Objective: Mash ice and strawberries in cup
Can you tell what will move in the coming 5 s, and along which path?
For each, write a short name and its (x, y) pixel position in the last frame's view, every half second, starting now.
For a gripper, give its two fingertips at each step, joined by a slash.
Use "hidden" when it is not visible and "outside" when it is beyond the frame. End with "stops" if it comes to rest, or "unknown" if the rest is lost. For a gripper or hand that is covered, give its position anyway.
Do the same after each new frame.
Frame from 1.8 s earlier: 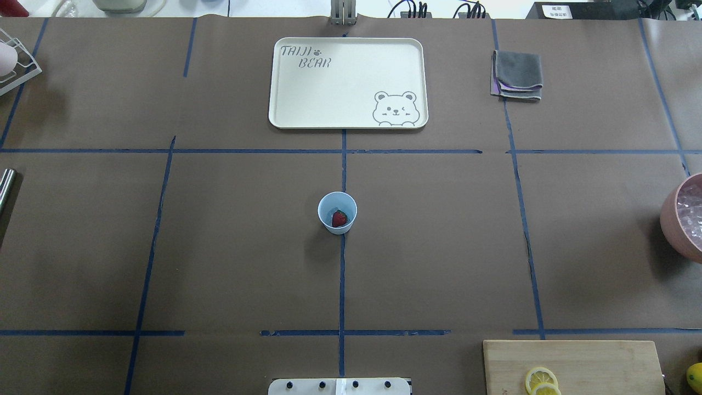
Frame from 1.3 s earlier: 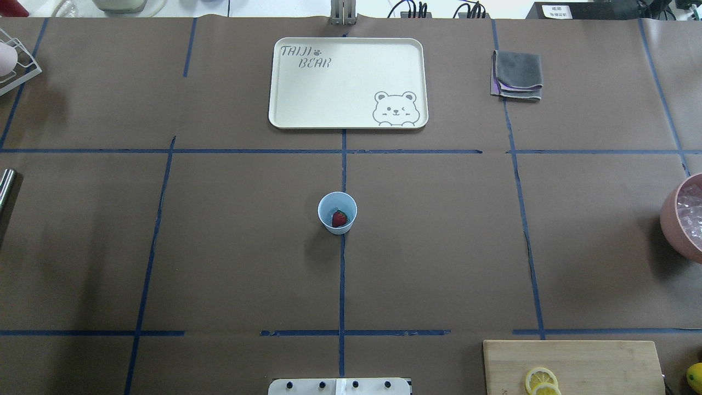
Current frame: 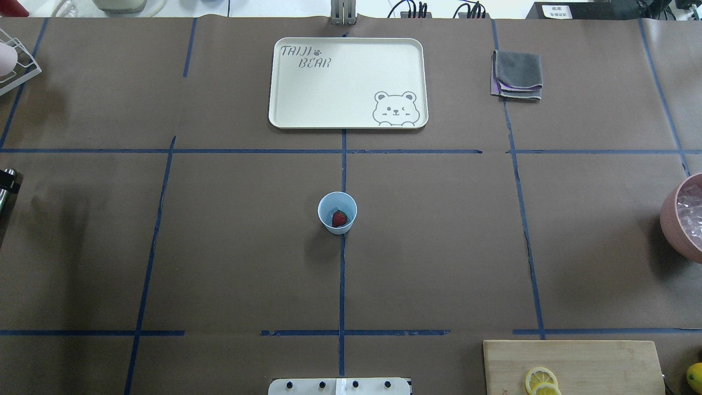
steel muddler with black tip: (1, 206) (1, 206) (17, 179) (45, 137) (114, 68) (202, 65) (291, 109) (328, 161) (337, 189) stops
robot's left gripper: outside/(18, 190) outside/(19, 193) (9, 184)/(20, 185) (55, 111)/(65, 116) (114, 36)/(123, 43) (210, 17)/(216, 27) (301, 87)/(306, 100) (335, 151)/(340, 166) (340, 170)/(345, 184) stops

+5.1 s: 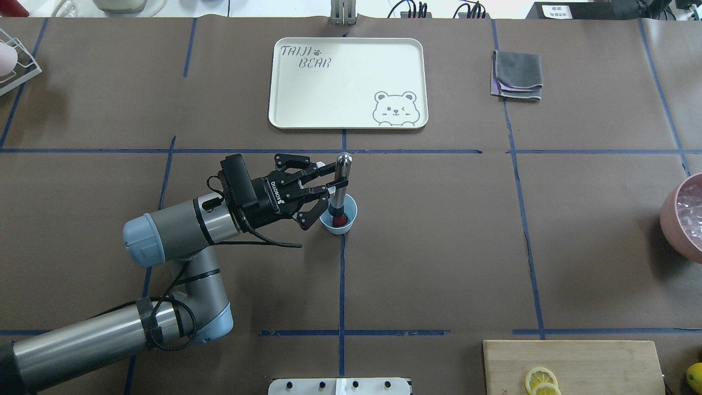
steel muddler with black tip: (340, 188) (340, 146) (331, 130) (280, 135) (174, 123) (50, 115) hidden hidden hidden hidden (4, 213)
robot's left gripper: (343, 166)/(349, 179) (346, 124)/(353, 138) (339, 107)/(349, 120) (294, 107)/(305, 119) (193, 95)/(205, 105) (61, 82)/(77, 88) outside outside outside outside/(6, 183) (6, 193)/(19, 194)

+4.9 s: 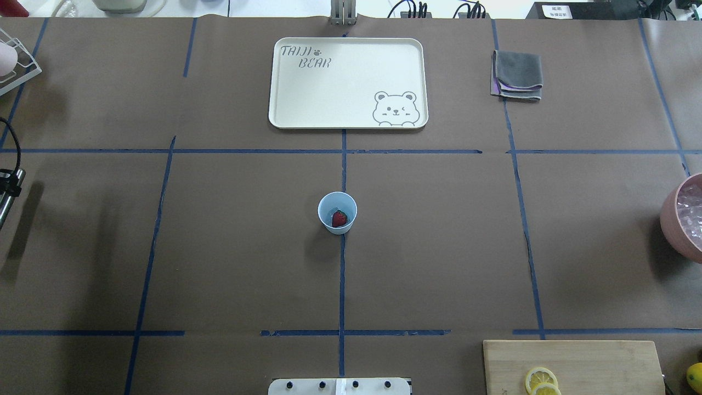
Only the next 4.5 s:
robot's left gripper: (6, 192)/(18, 193) outside/(23, 196) outside/(14, 182) outside outside outside outside outside outside outside

